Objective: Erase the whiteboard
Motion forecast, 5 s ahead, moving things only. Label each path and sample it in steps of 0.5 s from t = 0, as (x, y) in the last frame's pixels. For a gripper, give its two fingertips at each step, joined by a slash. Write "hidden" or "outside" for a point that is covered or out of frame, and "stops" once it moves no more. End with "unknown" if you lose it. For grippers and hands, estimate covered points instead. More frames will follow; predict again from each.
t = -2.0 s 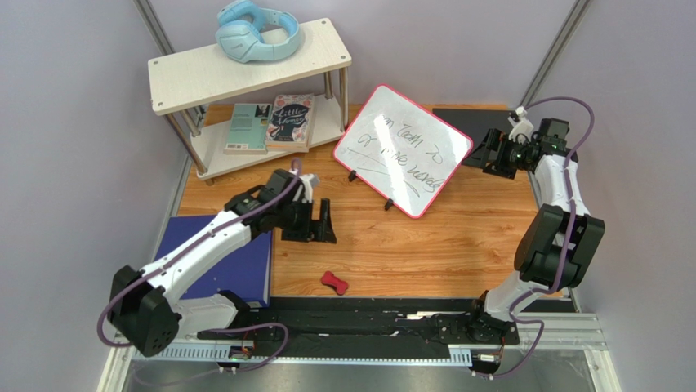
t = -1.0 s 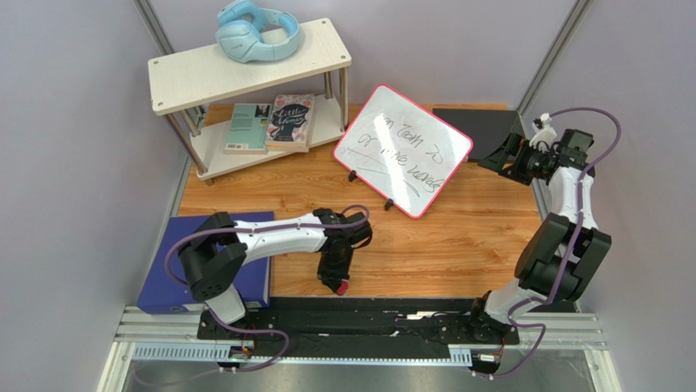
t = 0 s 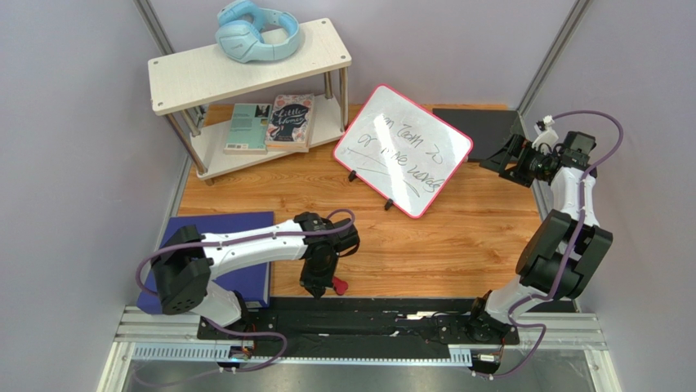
red bone-shaped eraser: (335, 283) (335, 283) (334, 258) (336, 242) (336, 239) (336, 239) (341, 245) stops
robot's left gripper: (320, 298)/(320, 298) (340, 292)/(340, 292) (341, 268)/(341, 268) (350, 223)/(350, 223) (315, 217)/(315, 217) (324, 230)/(324, 230) (332, 251)/(332, 251) (309, 229)/(335, 237) (335, 237)/(362, 247) (334, 245)/(358, 253) (335, 246)/(351, 250)

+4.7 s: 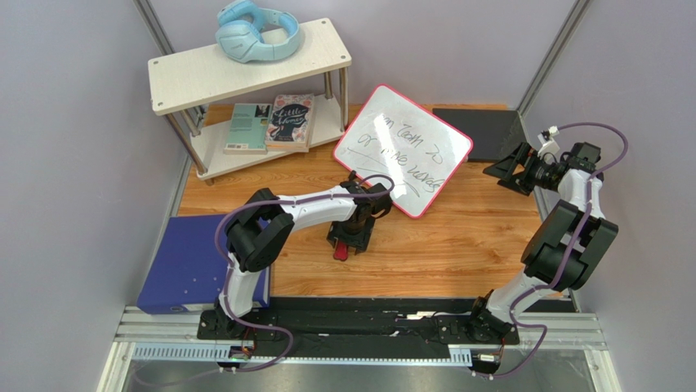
red bone-shaped eraser: (343, 248) (341, 247) (342, 236) (349, 200) (355, 185) (358, 176) (359, 174) (358, 175) (357, 164) hidden hidden
robot's left gripper: (335, 246)/(356, 252) (337, 246)/(347, 249) (342, 239)/(342, 239) (352, 201)/(352, 201) (362, 183)/(362, 183) (359, 174)/(359, 174) (365, 174)/(365, 174) (363, 174)/(363, 174) (363, 155)/(363, 155) (380, 138)/(380, 138) (400, 153)/(400, 153)
robot's right gripper: (485, 169)/(497, 182) (484, 170)/(495, 183) (487, 160)/(498, 173) (461, 144)/(471, 154) (441, 149)/(444, 153) (442, 154)/(445, 157) (451, 152)/(455, 158) (452, 150)/(452, 150) stops

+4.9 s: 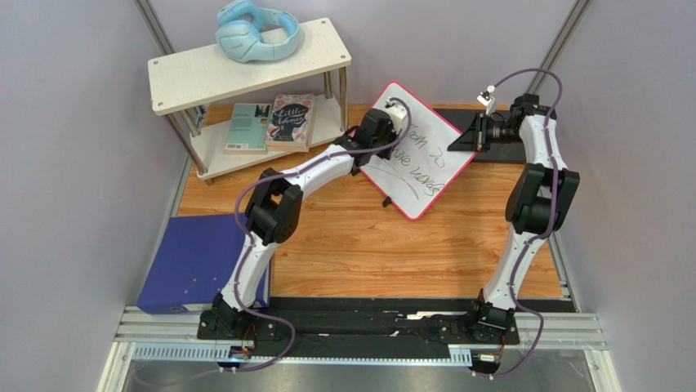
robot's left gripper: (395, 148)/(395, 148) (421, 177)/(421, 177) (381, 153)/(381, 153) (412, 165)/(412, 165) (430, 188)/(430, 188) (436, 193)/(436, 193) (442, 194)/(442, 194) (431, 186)/(431, 186) (401, 163)/(401, 163) (422, 179)/(422, 179) (443, 199)/(443, 199)

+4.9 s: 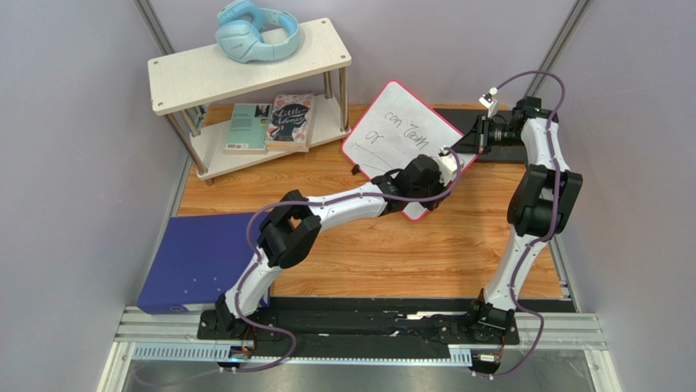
red bone-shaped eraser: hidden hidden hidden hidden hidden hidden hidden hidden (378, 166) (374, 163) (367, 156)
robot's left gripper: (443, 199)/(443, 199) (427, 190)/(427, 190) (421, 188)/(421, 188) (413, 195)/(413, 195) (415, 198)/(415, 198) (426, 209)/(426, 209) (418, 197)/(418, 197) (401, 176)/(401, 176) (381, 165)/(381, 165) (376, 162)/(376, 162) (368, 154)/(368, 154)

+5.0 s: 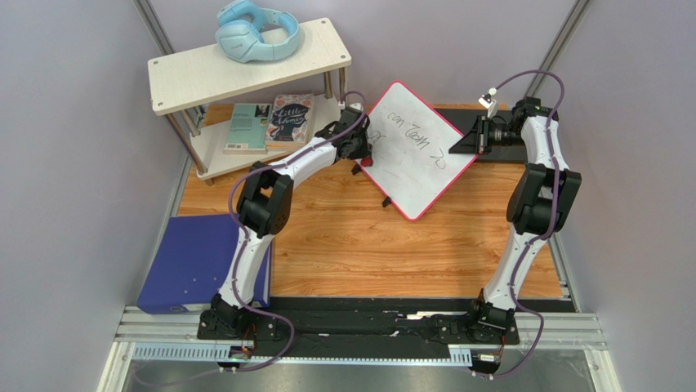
red bone-shaped eraser: (367, 155) (364, 144) (373, 129) (389, 133) (373, 145) (364, 149) (362, 150) (390, 156) (398, 155) (385, 134) (382, 127)
robot's left gripper: (368, 153)/(368, 153) (365, 142)/(365, 142) (377, 130)/(377, 130) (397, 136)/(397, 136) (374, 145)/(374, 145) (363, 149)/(363, 149) (366, 150)/(366, 150) (387, 155)/(387, 155) (406, 160)/(406, 160) (386, 132)/(386, 132) (387, 126)/(387, 126)

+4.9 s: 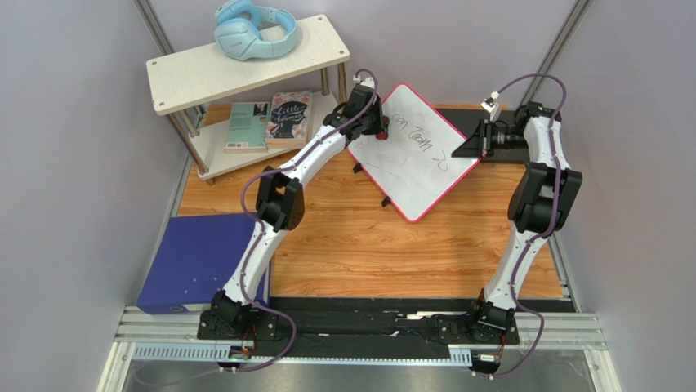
red bone-shaped eraser: (383, 128) (380, 124) (376, 120) (393, 115) (416, 133) (398, 132) (399, 132) (439, 150) (441, 155) (433, 158) (426, 160)
robot's left gripper: (386, 128)/(386, 128) (382, 123)/(382, 123) (378, 118)/(378, 118) (398, 115)/(398, 115) (423, 137)/(423, 137) (402, 133)/(402, 133) (402, 133)/(402, 133) (445, 151)/(445, 151) (446, 156)/(446, 156) (434, 156)/(434, 156) (426, 159)/(426, 159)

